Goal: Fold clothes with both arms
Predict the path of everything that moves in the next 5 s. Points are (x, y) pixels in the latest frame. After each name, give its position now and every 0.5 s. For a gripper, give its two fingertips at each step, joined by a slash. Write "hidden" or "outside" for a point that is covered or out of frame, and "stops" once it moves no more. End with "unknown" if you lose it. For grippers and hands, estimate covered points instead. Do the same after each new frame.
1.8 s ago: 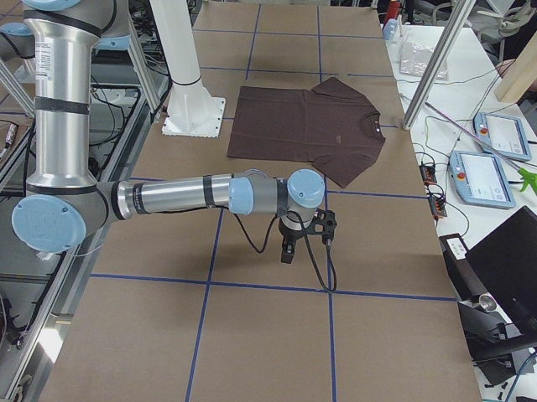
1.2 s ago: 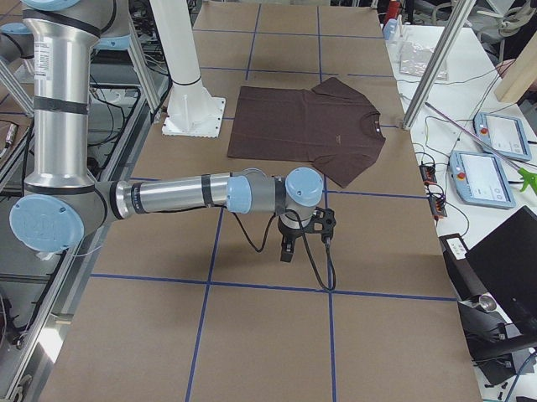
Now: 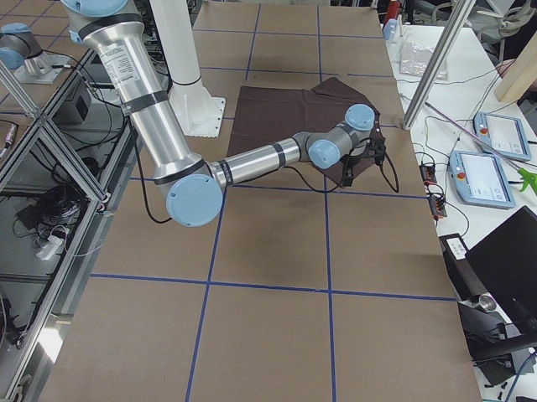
robot's left gripper: outside outside outside outside outside outside outside outside/(319, 5) (331, 35)/(331, 41) (335, 62)/(337, 69) (333, 72)/(335, 79)
robot's right gripper: (349, 164)/(348, 184) (353, 167)/(349, 184) (347, 176)/(342, 190) (345, 178)/(341, 190) (345, 179)/(345, 179) (347, 147)/(347, 147) (348, 136)/(347, 138) (344, 120)/(340, 135) (333, 125)/(327, 145) (328, 131)/(320, 152) (326, 132)/(319, 153)

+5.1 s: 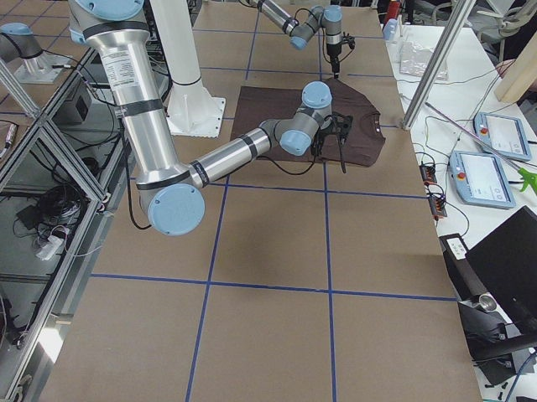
robot's left gripper: (333, 74)/(335, 80) (332, 77)/(333, 81) (333, 80)/(333, 81) (341, 82)/(341, 82) (336, 94)/(337, 94) (335, 94)/(337, 96) (313, 80)/(318, 84) (307, 74)/(311, 77) stops
robot's right gripper: (326, 132)/(319, 153) (327, 132)/(319, 153) (326, 132)/(319, 153) (326, 131)/(319, 151) (325, 131)/(318, 151) (320, 129)/(313, 149) (284, 119)/(274, 136) (247, 134)/(235, 146) (237, 146)/(226, 156) (234, 150)/(226, 158) (232, 153)/(227, 158)

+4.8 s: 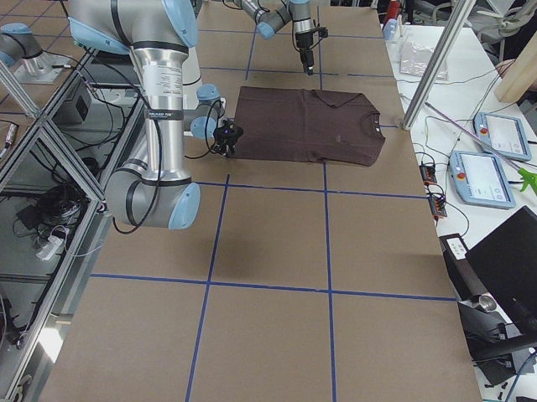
robot's left gripper: (306, 73)/(310, 76) (305, 72)/(308, 75) (290, 72)/(294, 75) (259, 82)/(263, 87) (245, 85)/(249, 91) (242, 85)/(246, 91) (242, 85)/(246, 90) (242, 86)/(244, 90) (242, 87)/(242, 88) (231, 79)/(231, 79) (246, 74)/(246, 74)
robot's right gripper: (233, 153)/(227, 158) (230, 155)/(229, 155) (230, 150)/(230, 150) (232, 146)/(232, 146) (233, 146)/(232, 146) (233, 145)/(232, 146) (233, 145)/(232, 146) (233, 146)/(232, 146) (233, 145)/(232, 146) (226, 139)/(226, 139) (245, 130)/(245, 131)

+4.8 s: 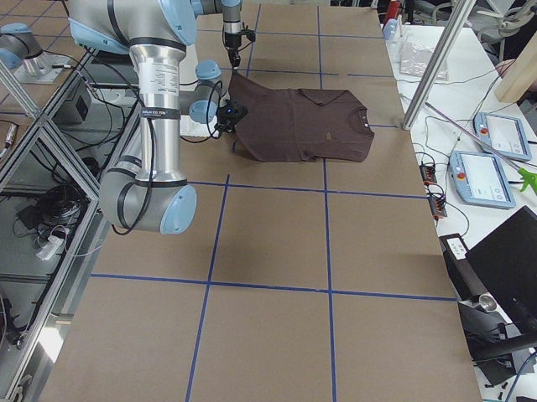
dark brown T-shirt: (298, 123) (309, 123) (320, 124) (330, 124) (332, 124) (332, 125) (332, 125) (332, 125) (331, 126) (331, 126) (306, 133)
robot's left gripper: (234, 76)/(234, 76) (273, 74)/(273, 74) (312, 74)/(312, 75) (336, 75)/(336, 76) (339, 78)/(339, 78) (340, 78)/(341, 79) (336, 78)/(339, 80) stops
robot's right gripper: (233, 133)/(233, 133) (275, 130)/(275, 130) (325, 136)/(325, 136) (354, 143)/(354, 144) (361, 147)/(361, 147) (362, 144)/(361, 146) (351, 132)/(342, 142) (313, 141)/(303, 151) (308, 152)/(298, 162) (305, 157)/(299, 163) (293, 154)/(292, 154)

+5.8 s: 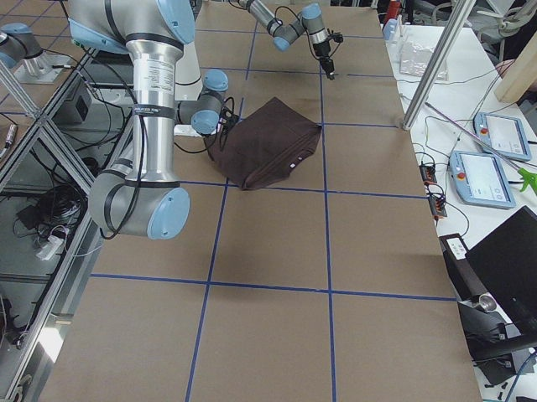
dark brown T-shirt: (263, 145) (263, 145) (263, 145) (263, 145) (263, 145) (264, 144) (264, 143) (276, 138) (292, 129) (308, 122) (314, 120)
robot's left gripper: (328, 79)/(331, 81) (313, 78)/(316, 79) (277, 90)/(280, 91) (271, 96)/(273, 98) (271, 98)/(273, 100) (271, 99)/(274, 101) (274, 100)/(274, 100) (290, 87)/(290, 87) (323, 83)/(323, 83) (351, 91)/(351, 91) (357, 89)/(357, 89)
robot's right gripper: (204, 135)/(203, 136) (213, 132)/(205, 142) (247, 122)/(235, 138) (252, 122)/(239, 138) (252, 123)/(239, 139) (252, 124)/(239, 140) (252, 124)/(239, 140) (252, 121)/(239, 136) (260, 106)/(248, 123) (264, 103)/(253, 119) (270, 108)/(259, 124)

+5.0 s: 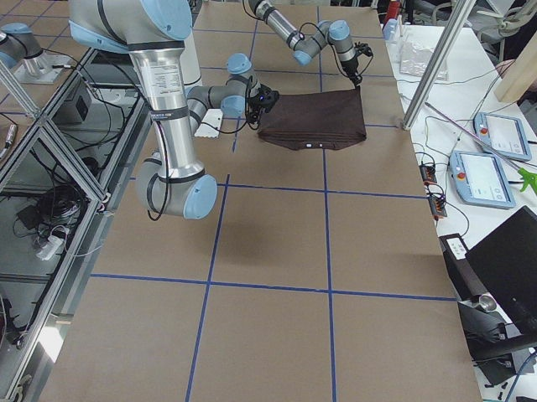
robot's left gripper: (356, 89)/(357, 89) (346, 78)/(350, 81) (340, 75)/(343, 77) (339, 75)/(342, 77) (337, 74)/(340, 77) (337, 73)/(340, 76) (336, 72)/(339, 74) stops
robot's right gripper: (270, 107)/(259, 123) (271, 121)/(264, 136) (270, 126)/(267, 141) (269, 131)/(268, 145) (265, 141)/(265, 155) (280, 131)/(280, 144) (297, 132)/(298, 144) (303, 140)/(305, 152) (295, 125)/(291, 136) (280, 124)/(272, 133) (275, 128)/(267, 136)

